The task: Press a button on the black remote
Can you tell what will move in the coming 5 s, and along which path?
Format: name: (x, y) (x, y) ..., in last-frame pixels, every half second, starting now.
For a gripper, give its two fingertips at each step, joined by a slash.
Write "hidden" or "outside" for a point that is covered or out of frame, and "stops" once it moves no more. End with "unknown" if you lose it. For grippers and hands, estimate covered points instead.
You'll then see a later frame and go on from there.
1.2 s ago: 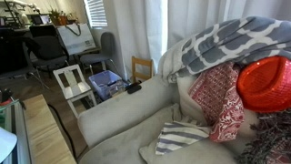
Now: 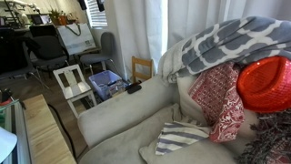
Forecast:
gripper: (103, 12)/(87, 11) (120, 35)/(106, 31) (132, 59)/(121, 54) (134, 63)/(124, 58) (136, 67)/(128, 63) (133, 73)/(131, 71) (132, 77)/(132, 77) (134, 83)/(134, 83) (135, 86)/(134, 86) stops

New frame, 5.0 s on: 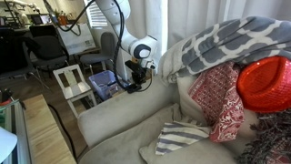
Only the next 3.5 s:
black remote: (134, 89) (134, 89) (134, 89) (135, 90) (140, 105) (145, 120) stops
gripper: (135, 87)/(135, 87) (135, 87)/(135, 87) (135, 87)/(135, 87) (134, 87)/(134, 87) (135, 84)/(135, 84) (144, 76)/(144, 76) (143, 74)/(137, 72) (132, 65)/(123, 64)

